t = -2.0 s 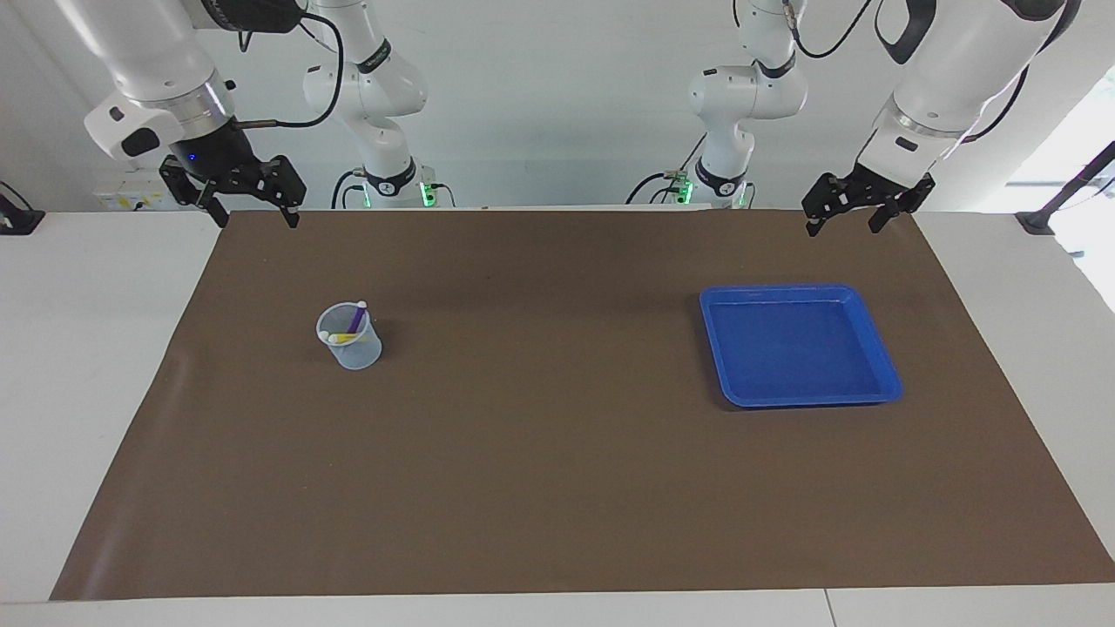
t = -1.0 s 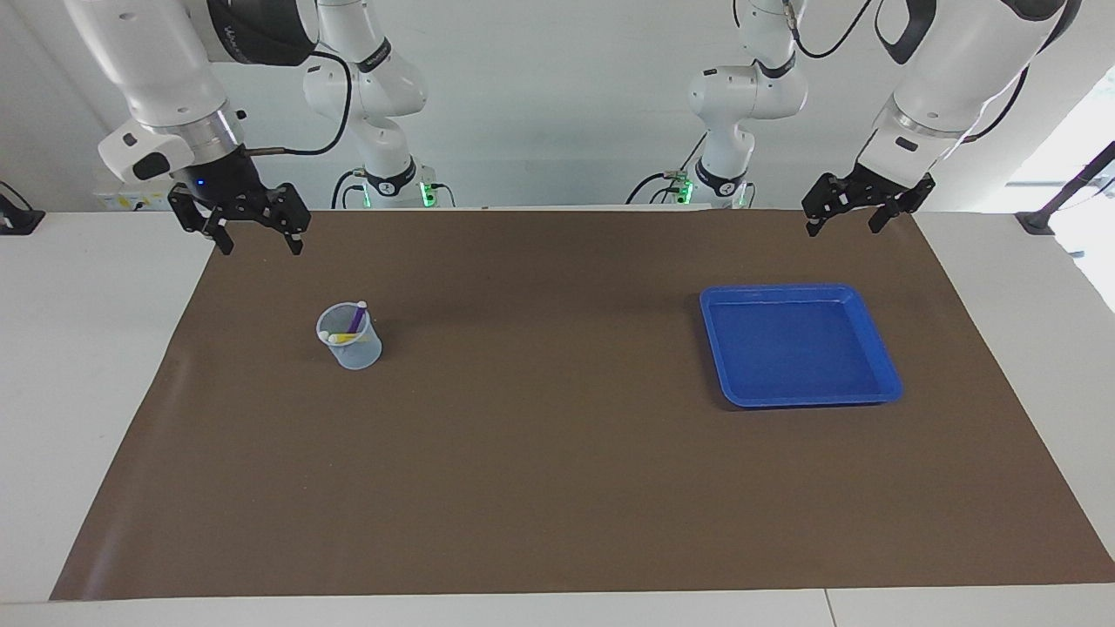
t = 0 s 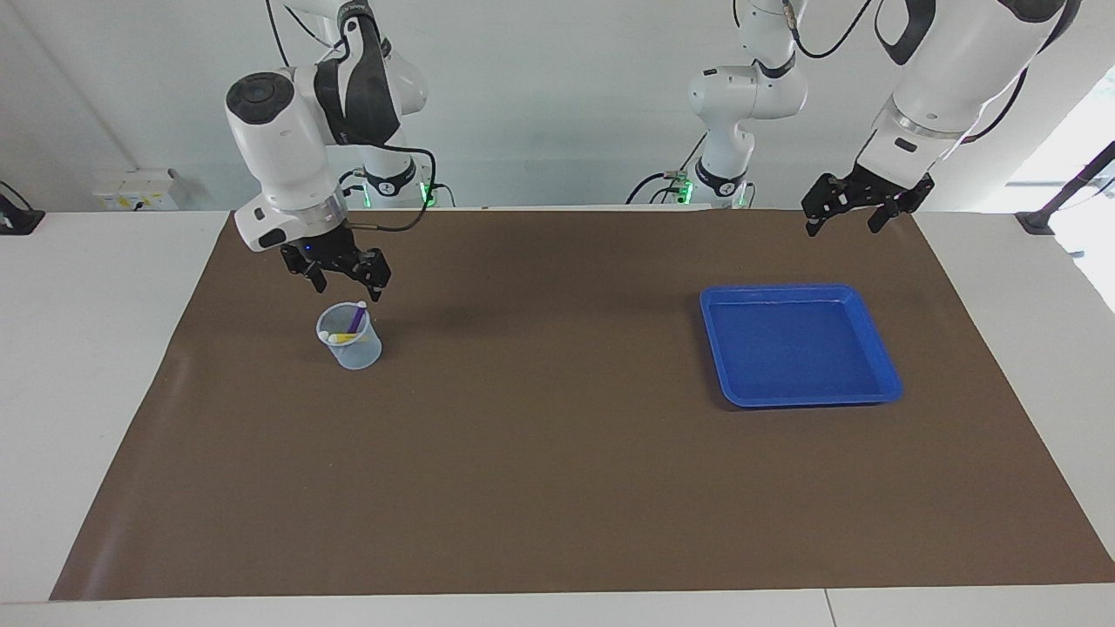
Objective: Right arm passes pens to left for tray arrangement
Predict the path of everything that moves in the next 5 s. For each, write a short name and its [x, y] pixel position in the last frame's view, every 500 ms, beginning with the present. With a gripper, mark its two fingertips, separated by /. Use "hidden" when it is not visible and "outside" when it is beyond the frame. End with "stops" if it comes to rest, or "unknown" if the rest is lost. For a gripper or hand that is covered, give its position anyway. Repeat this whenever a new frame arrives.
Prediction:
robot's right gripper: [323, 289]/[374, 297] [329, 302]/[372, 309] [335, 303]/[372, 308] [344, 305]/[380, 309] [344, 308]/[370, 311] [353, 309]/[361, 310] [343, 307]/[371, 310] [345, 307]/[369, 310] stops

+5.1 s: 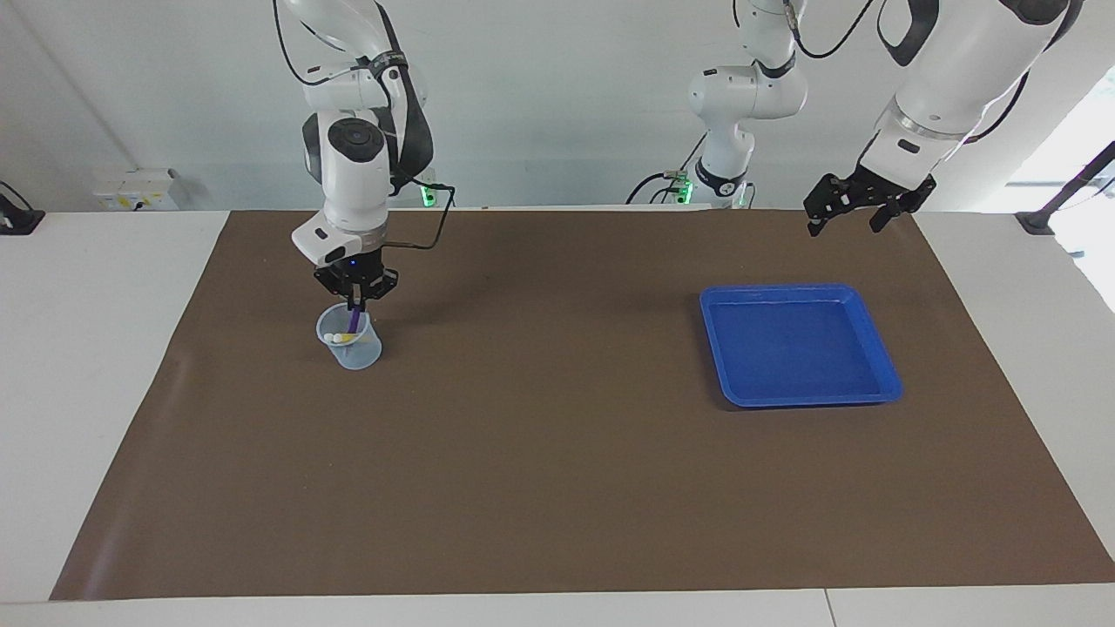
purple pen: [352, 327] [346, 307] [377, 276] [473, 240] [542, 202] [607, 172] [662, 170] [695, 185] [702, 176] stops
robot's left gripper: [818, 230]/[875, 226] [822, 231]/[879, 226] [827, 232]/[883, 226] [821, 238]/[862, 228] [810, 257]/[811, 240] [809, 249]/[788, 222] [775, 221]/[751, 190] [713, 187]/[696, 159] [716, 196]/[695, 168] [717, 198]/[701, 178] [711, 193]/[706, 187]
robot's right gripper: [352, 308]/[361, 309] [345, 283]/[355, 285] [368, 244]/[377, 245] [447, 208]/[453, 206] [535, 154]/[540, 150] [602, 134]/[608, 131] [636, 146]/[642, 144] [666, 160]/[672, 158] [675, 152]/[681, 150] stops

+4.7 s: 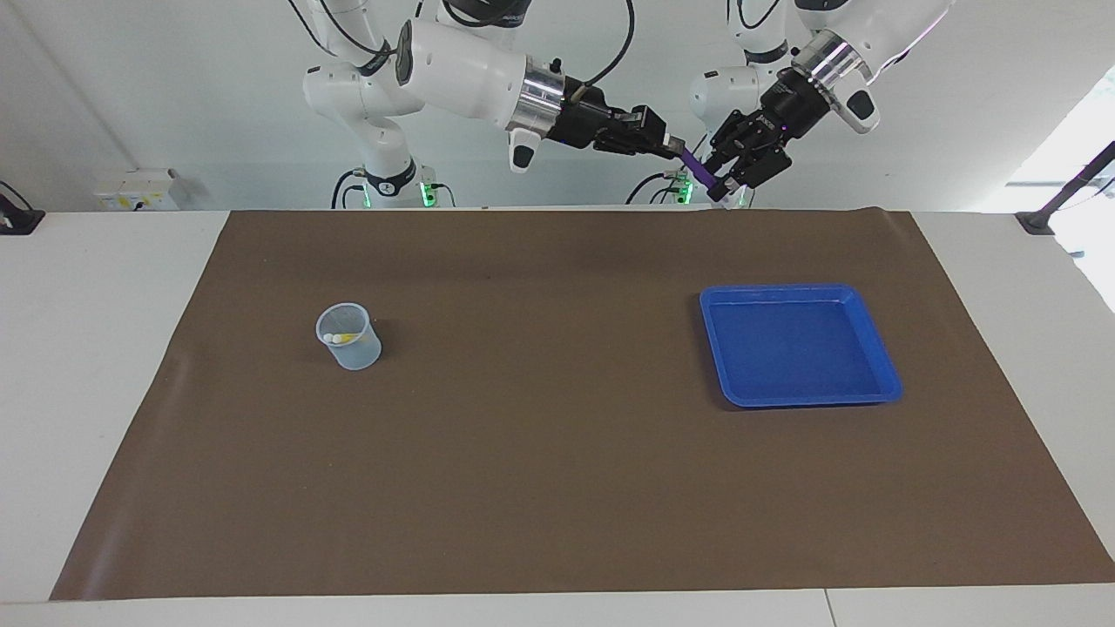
purple pen: [702, 176] [704, 178] [704, 178] [726, 193] [761, 242] [789, 295] [788, 329] [771, 349] [765, 356] stops
robot's left gripper: [714, 197]/[701, 182] [711, 193]/[706, 187] [713, 194]/[708, 188] [736, 203]/[731, 197] [769, 265]/[768, 260] [802, 308]/[807, 305] [785, 348]/[793, 346] [768, 366]/[776, 365] [768, 368]/[776, 367] [759, 369]/[787, 364] [758, 370]/[787, 365]
robot's right gripper: [675, 153]/[681, 150] [674, 155]/[681, 153] [655, 167]/[676, 159] [531, 216]/[577, 211] [435, 248]/[484, 252] [339, 279]/[389, 288] [290, 314]/[335, 335] [310, 331]/[333, 366] [325, 323]/[333, 363] [332, 313]/[335, 355] [338, 310]/[338, 350]

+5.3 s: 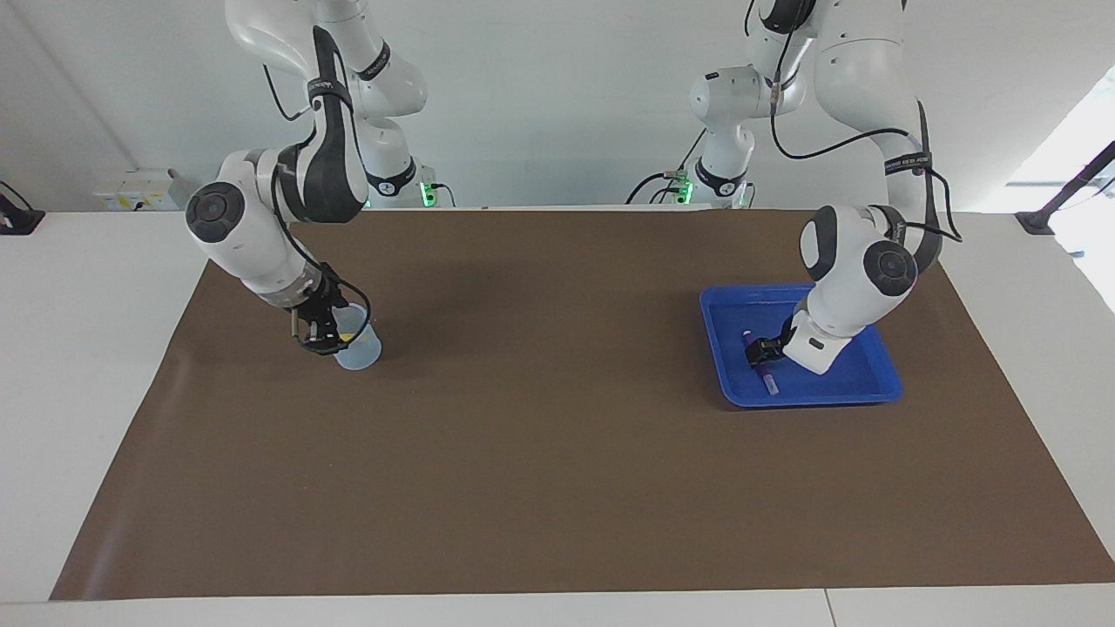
robot's left gripper: [757, 366]/[796, 359] [769, 324]/[811, 316] [790, 277]/[820, 260] [800, 255]/[813, 235] [828, 239]/[823, 219] [835, 238]/[819, 218] stops
robot's right gripper: [343, 308]/[342, 347] [338, 310]/[336, 343] [345, 316]/[344, 335] [340, 315]/[338, 335] [327, 311]/[328, 333] [323, 313]/[340, 331] [318, 314]/[361, 324] [317, 329]/[354, 330] [320, 339]/[351, 339] [325, 342]/[340, 342] [323, 339]/[333, 339]

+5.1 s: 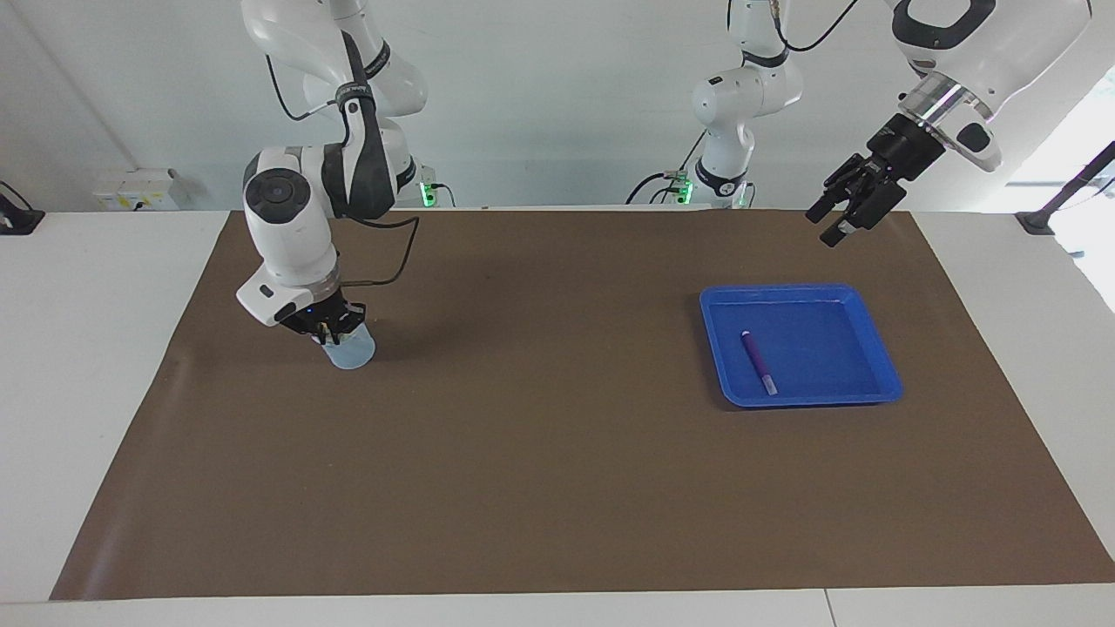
green pen: hidden [334, 324] [381, 283] [496, 267] [585, 236] [642, 200] [662, 199] [683, 207] [690, 202] stops
robot's left gripper: [829, 240]/[814, 219] [829, 240]/[814, 219] [829, 240]/[814, 219] [834, 244]/[813, 219] [804, 244]/[772, 213] [759, 224]/[725, 194] [723, 210]/[693, 181] [709, 206]/[683, 177] [708, 214]/[682, 185] [694, 211]/[674, 187] [691, 208]/[676, 190]
robot's right gripper: [321, 337]/[331, 337] [299, 305]/[310, 305] [355, 277]/[364, 278] [474, 254]/[479, 258] [561, 213]/[563, 217] [608, 188]/[610, 193] [631, 198]/[633, 203] [642, 200]/[644, 205] [647, 195]/[650, 201] stops

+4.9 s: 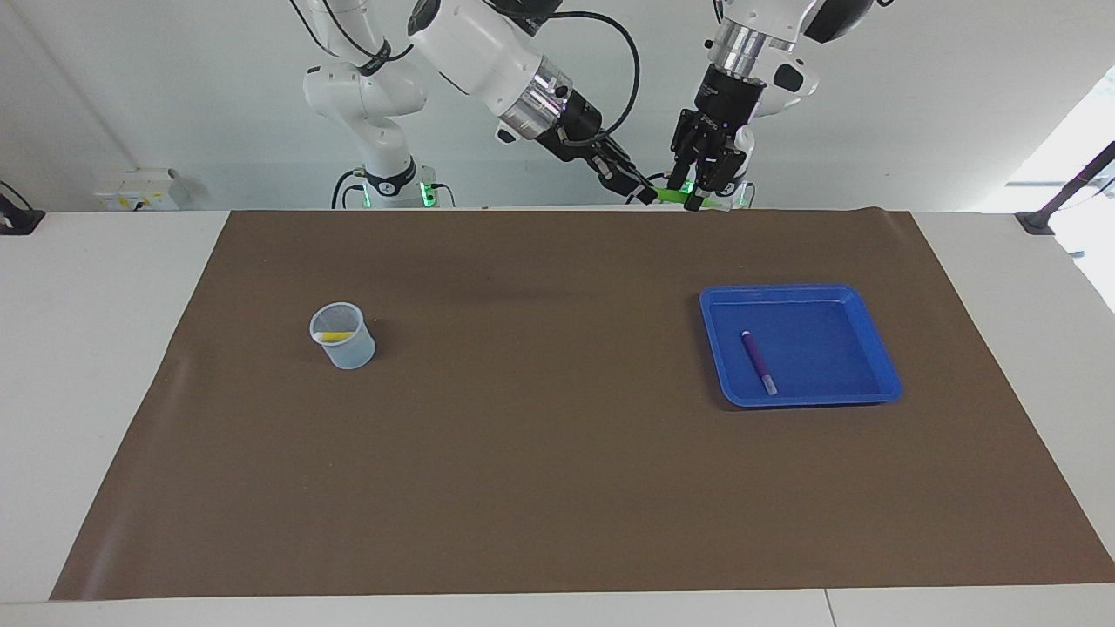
green pen: [692, 200] [692, 199] [692, 199] [703, 202] [779, 221] [826, 269] [827, 296] [817, 325] [800, 339] stops
robot's left gripper: [692, 209]/[675, 190] [690, 206]/[684, 199] [691, 206]/[685, 200] [704, 210]/[699, 204] [784, 228]/[778, 223] [826, 274]/[827, 269] [827, 306]/[833, 303] [807, 339]/[815, 338] [799, 344]/[807, 343] [790, 343]/[812, 340] [786, 342]/[825, 336]
robot's right gripper: [649, 193]/[652, 199] [650, 192]/[653, 198] [651, 192]/[653, 198] [618, 199]/[635, 222] [509, 240]/[540, 264] [398, 272]/[442, 287] [303, 299]/[353, 307] [299, 327]/[346, 334] [306, 332]/[349, 339] [314, 338]/[342, 342] [324, 340]/[332, 341]

